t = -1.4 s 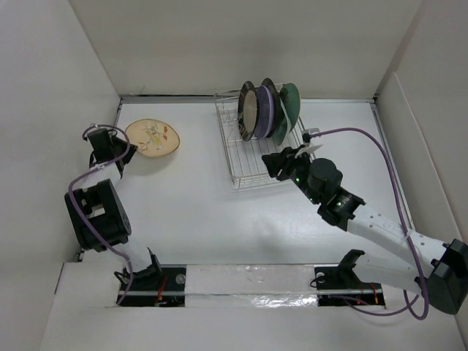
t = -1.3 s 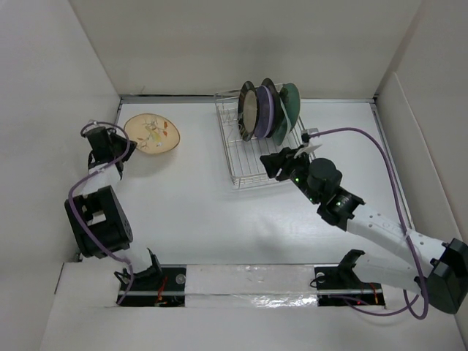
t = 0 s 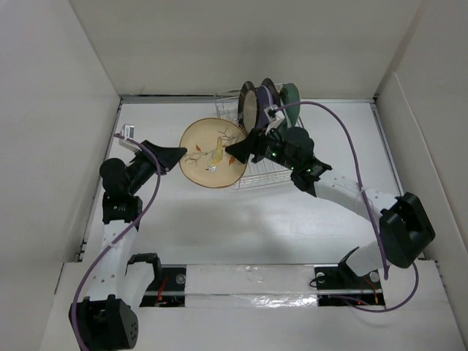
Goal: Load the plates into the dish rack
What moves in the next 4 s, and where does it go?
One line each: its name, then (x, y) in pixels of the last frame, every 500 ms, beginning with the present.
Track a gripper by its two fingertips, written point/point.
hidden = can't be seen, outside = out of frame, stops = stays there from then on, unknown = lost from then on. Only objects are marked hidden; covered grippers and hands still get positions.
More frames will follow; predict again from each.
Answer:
beige plate with bird pattern: (214, 153) (227, 136) (241, 108) (243, 104) (239, 112) (236, 116) stops
robot's left gripper: (183, 147)/(184, 147) (178, 149)/(187, 145) (188, 153)/(200, 154) (196, 155)/(209, 157) (194, 156)/(207, 158) (192, 156)/(206, 157) (191, 156)/(205, 157) (190, 155)/(206, 157) (179, 151)/(196, 152)
robot's right gripper: (226, 148)/(235, 144) (235, 141)/(237, 140) (256, 95)/(259, 95) (253, 98)/(256, 98) (243, 109)/(246, 108) (240, 112)/(243, 112) (232, 115)/(238, 114) (214, 106)/(239, 102) (277, 135)/(304, 134)

